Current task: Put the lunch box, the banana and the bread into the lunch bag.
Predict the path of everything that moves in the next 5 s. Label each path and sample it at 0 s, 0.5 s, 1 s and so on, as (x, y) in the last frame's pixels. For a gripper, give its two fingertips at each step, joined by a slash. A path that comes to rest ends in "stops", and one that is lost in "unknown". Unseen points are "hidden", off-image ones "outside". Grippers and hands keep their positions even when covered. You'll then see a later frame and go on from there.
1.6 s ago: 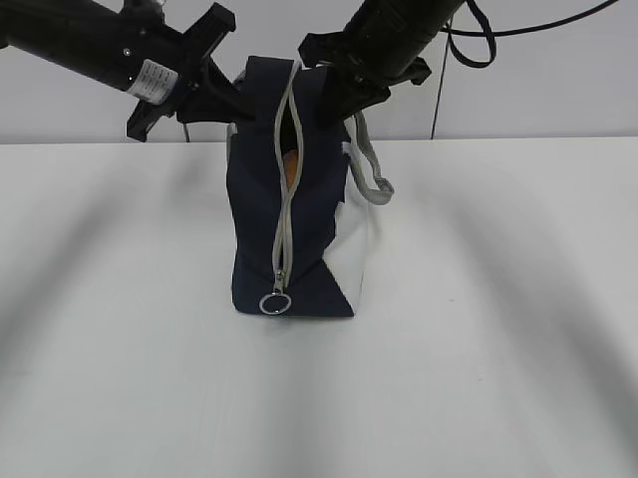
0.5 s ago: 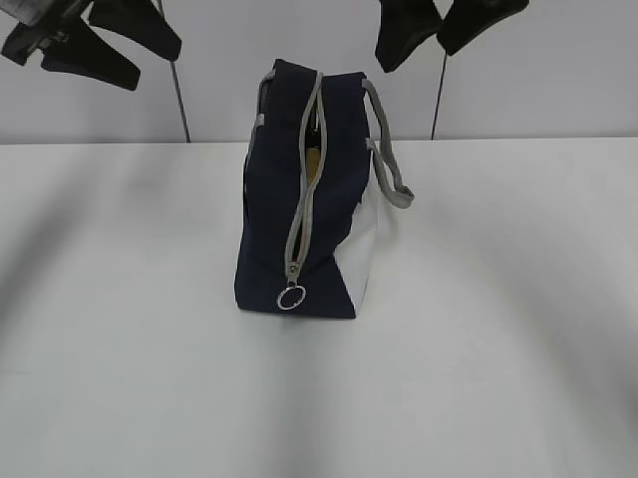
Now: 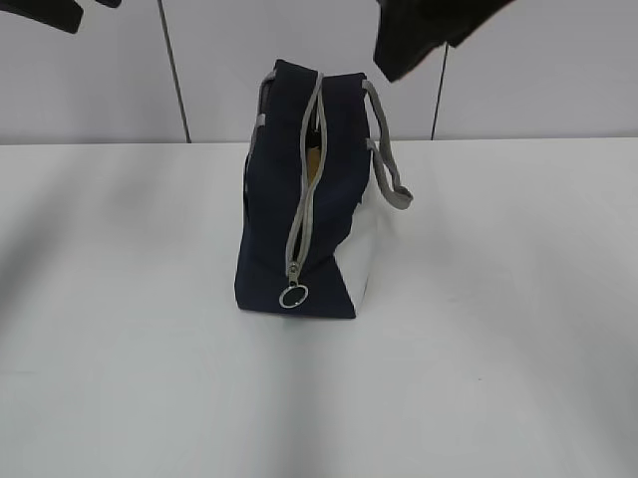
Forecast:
robot's left gripper: (84, 19)/outside (68, 101)/(101, 83) (79, 163)/(111, 149) (80, 157)/(112, 144) (83, 157)/(114, 146) (93, 170)/(124, 161) stops
robot's right gripper: (395, 65)/(442, 35) (406, 164)/(452, 132) (405, 219)/(452, 196) (369, 273)/(410, 244) (313, 322)/(345, 284) (290, 341)/(319, 301) (277, 335)/(305, 297) (264, 333)/(291, 299) (271, 324)/(285, 307) (283, 313)/(284, 312) (295, 300)/(295, 300)

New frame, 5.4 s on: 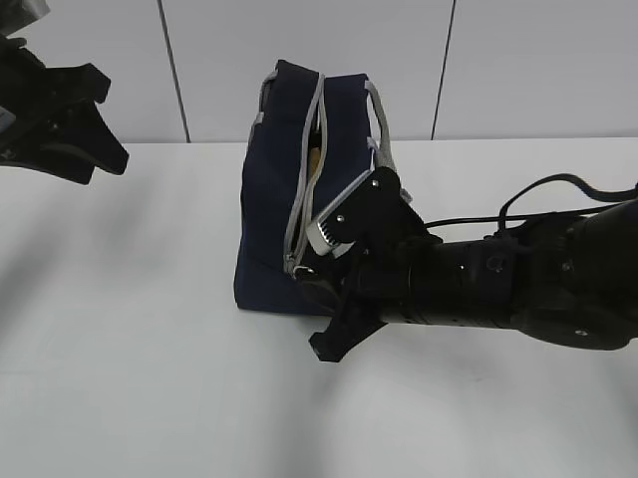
navy and white lunch bag: (304, 191) (305, 191) (305, 189) (301, 182) (300, 178) (305, 170) (307, 160) (302, 154) (301, 168) (301, 176) (302, 176)
robot's left gripper: (97, 172)/(125, 164) (99, 172)/(127, 163) (100, 170)/(128, 161) (104, 165)/(130, 157) (124, 152)/(147, 144) (129, 149)/(151, 141) (151, 127)/(170, 119) (157, 120)/(175, 112) (163, 100)/(181, 95) (208, 121)/(225, 118) (231, 136)/(245, 133)
robot's right gripper: (301, 289)/(301, 289) (281, 298)/(281, 298) (291, 236)/(291, 236) (261, 191)/(261, 191) (268, 146)/(268, 146) (302, 88)/(302, 88) (295, 52)/(295, 52) (279, 24)/(279, 24) (285, 59)/(285, 59) (285, 70)/(285, 70) (285, 70)/(285, 70)

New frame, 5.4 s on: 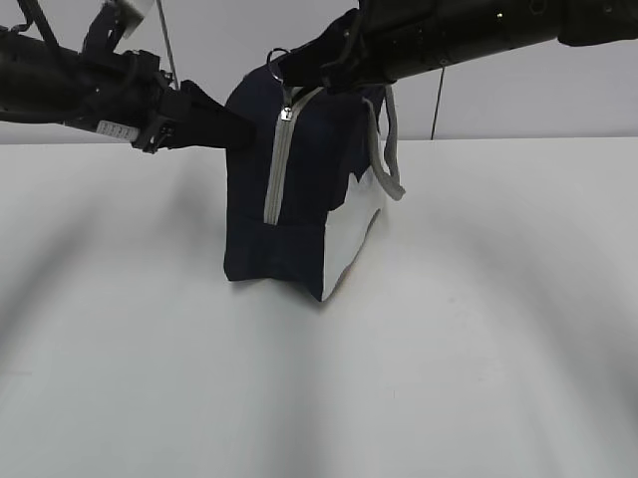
navy and white lunch bag: (302, 176) (303, 176) (304, 176) (304, 175) (300, 180) (299, 186) (298, 188) (296, 187) stops
robot's left gripper: (241, 136)/(255, 135) (252, 161)/(257, 160) (257, 154)/(257, 154) (264, 160)/(264, 160) (262, 166)/(262, 166) (258, 176)/(258, 176) (255, 179)/(255, 179) (254, 181)/(254, 181) stops
robot's right gripper: (285, 71)/(285, 71) (285, 71)/(285, 71) (285, 71)/(285, 71) (285, 57)/(285, 57) (287, 49)/(287, 49) (294, 67)/(294, 67) (298, 40)/(298, 40) (291, 26)/(291, 26) (308, 18)/(308, 18) (302, 38)/(302, 38) (293, 6)/(293, 6)

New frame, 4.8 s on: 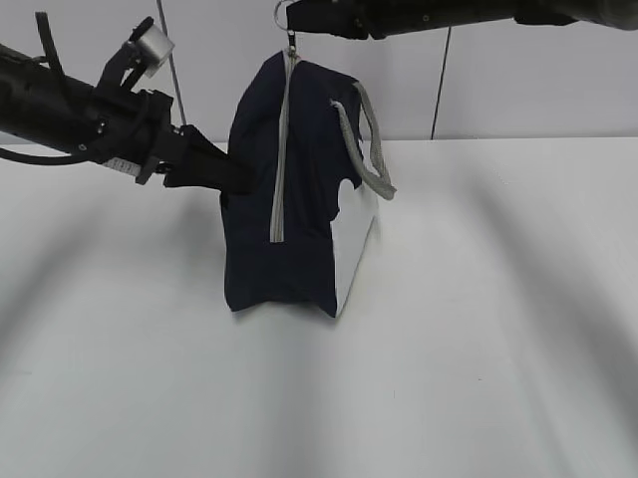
navy and white lunch bag: (294, 188) (289, 176) (287, 172) (290, 175) (290, 178) (290, 181) (289, 185) (294, 181) (308, 185) (310, 190) (309, 191)
robot's left gripper: (253, 184)/(253, 184) (251, 183)/(251, 183) (243, 176)/(244, 176) (244, 180)/(244, 180) (244, 183)/(244, 184) (243, 189)/(244, 189) (242, 192)/(242, 192) (248, 182)/(248, 182) (244, 138)/(257, 129) (241, 45)/(265, 23) (279, 62)/(306, 43)
robot's right gripper: (294, 16)/(294, 16) outside outside (322, 9)/(322, 9) (320, 32)/(320, 32) (314, 35)/(315, 35) (316, 46)/(316, 46) (309, 47)/(309, 47) (340, 18)/(340, 18) (340, 28)/(340, 28) (331, 30)/(331, 30)

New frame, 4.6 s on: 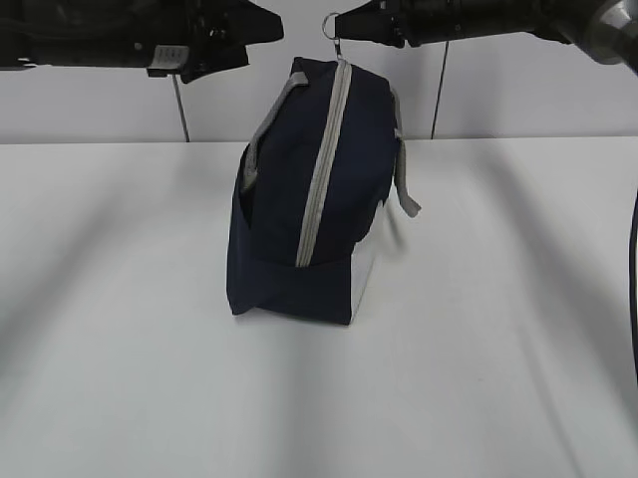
navy and white lunch bag: (310, 190) (308, 191) (307, 191) (306, 190) (313, 181) (322, 175) (324, 179) (306, 182) (292, 181) stops
robot's left gripper: (256, 50)/(281, 28) (282, 73)/(307, 55) (293, 79)/(315, 62) (295, 75)/(308, 65) (310, 67)/(311, 66) (325, 59)/(326, 58) (299, 59)/(300, 58) (277, 62)/(278, 61) (250, 57)/(250, 56) stops
robot's right gripper: (338, 28)/(338, 28) (327, 30)/(327, 30) (326, 30)/(326, 30) (327, 29)/(327, 29) (332, 22)/(332, 22) (334, 28)/(334, 28) (328, 55)/(328, 55) (317, 61)/(317, 61) (317, 56)/(317, 56) (308, 57)/(308, 57) (308, 72)/(308, 72)

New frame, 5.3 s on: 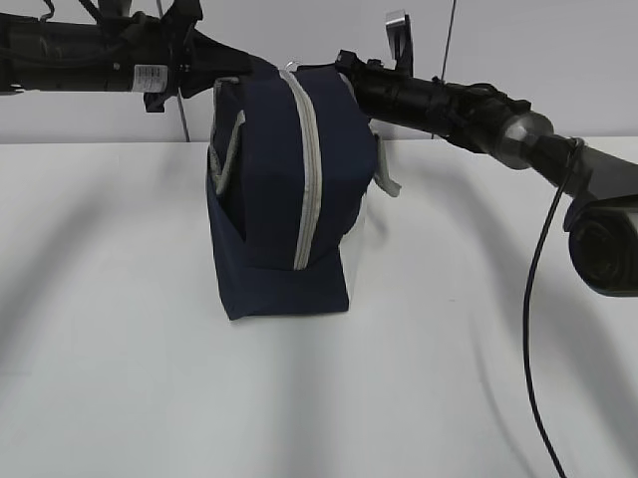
navy and white lunch bag: (290, 186) (289, 186) (284, 186) (291, 188) (296, 191) (297, 194) (297, 195) (297, 195) (300, 192) (307, 185) (307, 185)
robot's left gripper: (251, 62)/(252, 61) (253, 57)/(254, 56) (246, 65)/(246, 64) (277, 74)/(278, 73) (283, 74)/(284, 73) (285, 68)/(286, 67) (283, 68)/(284, 67) (284, 70)/(285, 70) (287, 63)/(291, 56) (260, 52)/(268, 27) (196, 89)/(214, 69)
robot's right gripper: (307, 80)/(307, 80) (305, 87)/(305, 87) (307, 79)/(307, 79) (306, 77)/(306, 77) (296, 84)/(296, 84) (296, 102)/(296, 102) (298, 111)/(298, 111) (300, 113)/(300, 113) (318, 103)/(323, 110) (319, 53)/(340, 76) (329, 37)/(354, 60)

